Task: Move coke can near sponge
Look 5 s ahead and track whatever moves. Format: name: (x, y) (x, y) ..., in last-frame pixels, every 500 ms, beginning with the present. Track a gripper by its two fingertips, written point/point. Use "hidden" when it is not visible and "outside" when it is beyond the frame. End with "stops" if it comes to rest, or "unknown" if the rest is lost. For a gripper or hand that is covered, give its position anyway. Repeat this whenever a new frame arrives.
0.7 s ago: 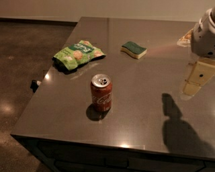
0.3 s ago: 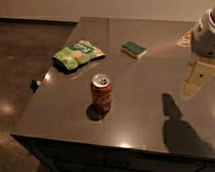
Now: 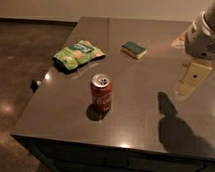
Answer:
red Coca-Cola can: (101, 93) (101, 93) (101, 93) (101, 93) (101, 93) (101, 93) (101, 88) (104, 78) (111, 60) (127, 42) (142, 39)
robot gripper: (178, 98)/(172, 45) (164, 103)/(155, 56) (149, 111)/(139, 65) (133, 117)/(123, 71) (115, 117)/(105, 71) (106, 107)/(98, 67) (104, 97)/(99, 70) (106, 84)/(104, 67) (112, 66)/(110, 50) (127, 48)/(125, 34) (141, 44)/(139, 30)

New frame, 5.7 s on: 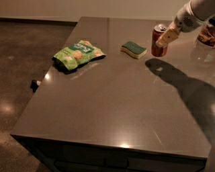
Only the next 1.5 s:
red Coca-Cola can: (160, 40) (156, 44) (150, 45) (149, 45)
robot gripper: (158, 44)/(156, 32) (154, 48)/(153, 36) (147, 49)/(147, 36) (147, 49)/(147, 37)

